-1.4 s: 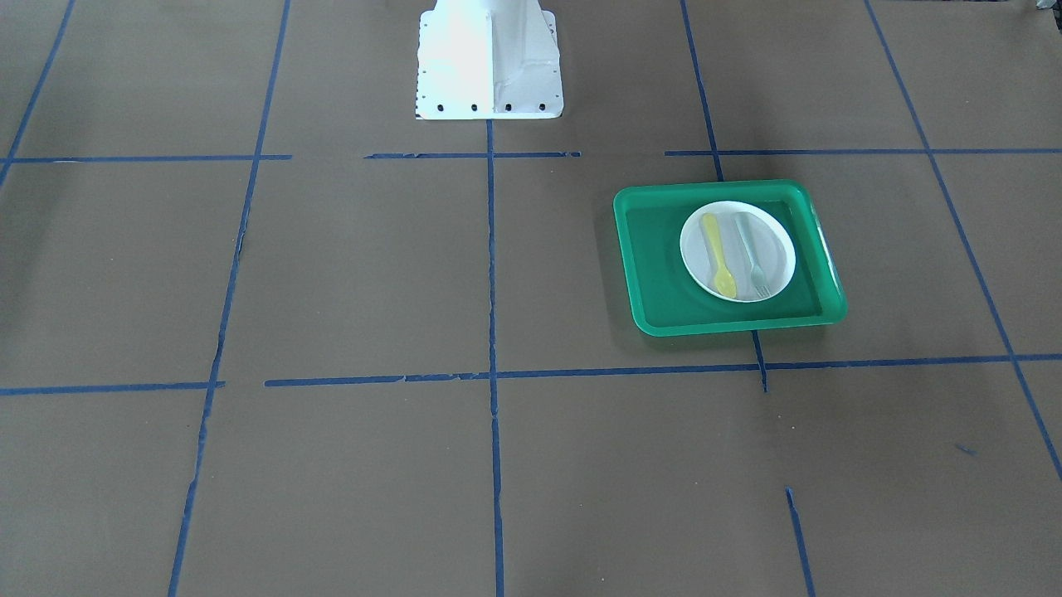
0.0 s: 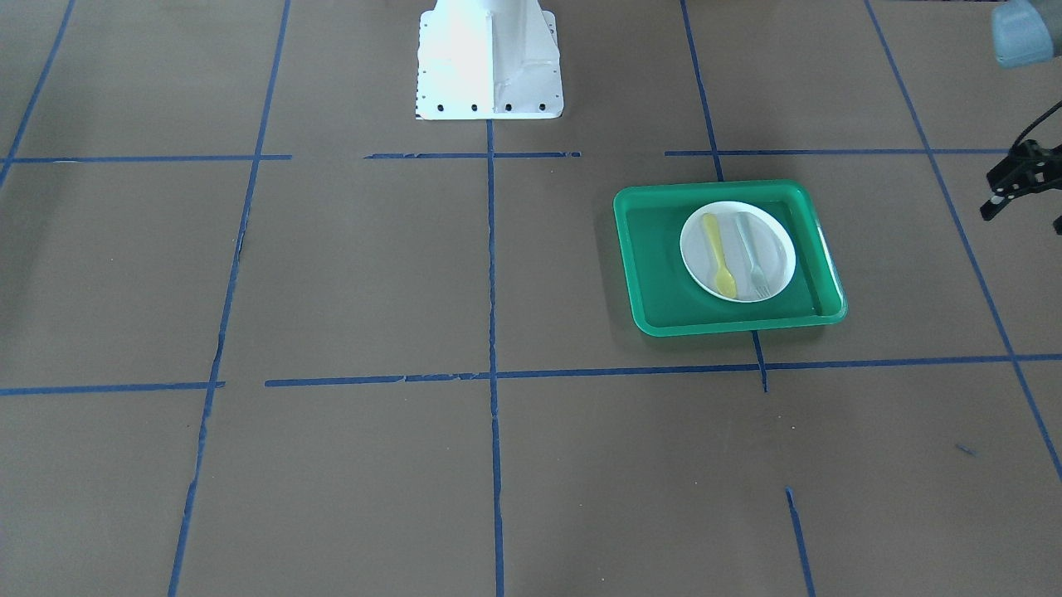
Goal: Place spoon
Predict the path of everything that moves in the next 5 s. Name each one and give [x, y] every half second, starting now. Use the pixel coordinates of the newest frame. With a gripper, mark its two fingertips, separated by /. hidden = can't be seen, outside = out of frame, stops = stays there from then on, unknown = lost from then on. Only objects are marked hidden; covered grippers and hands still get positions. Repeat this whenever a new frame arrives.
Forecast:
yellow spoon: [719, 255] [719, 255] [719, 255] [719, 255] [719, 255] [719, 255] [718, 253] [717, 250] [706, 249] [681, 251] [657, 252]
robot's left gripper: [1059, 229]/[990, 216] [890, 259]/[830, 252] [778, 275]/[724, 273] [759, 272]/[707, 271] [743, 269]/[715, 269] [736, 264]/[710, 264] [733, 261]/[707, 261] [723, 256]/[710, 256] [723, 252]/[714, 252] [715, 250]/[706, 251] [662, 255]/[654, 256]

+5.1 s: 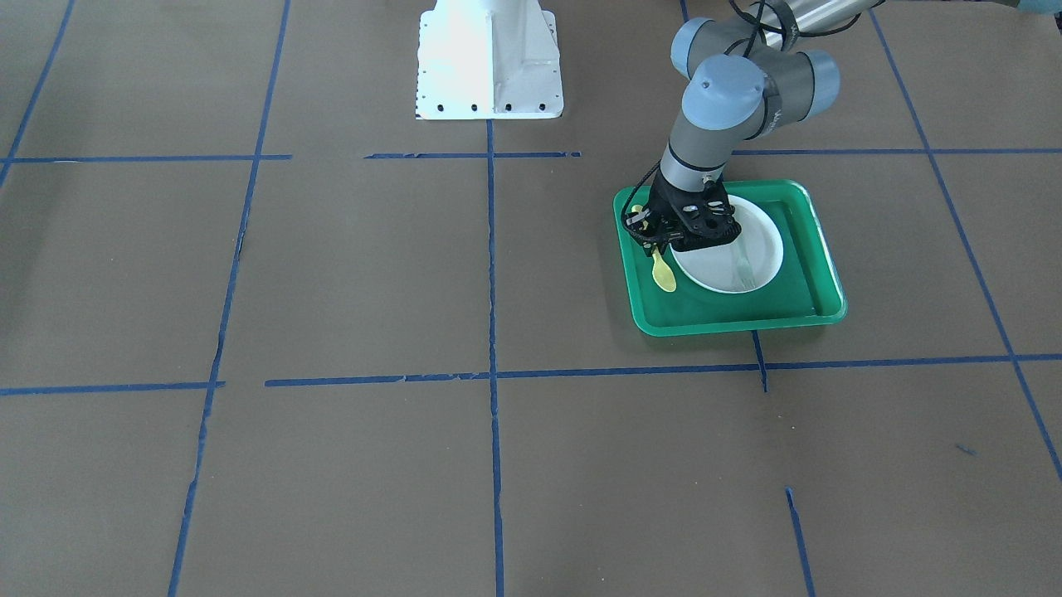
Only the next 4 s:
robot's left gripper: [657, 254]/[649, 256] [654, 255]/[645, 257] [666, 254]/[642, 259] [735, 262]/[678, 268] [917, 264]/[849, 260] outside outside outside outside

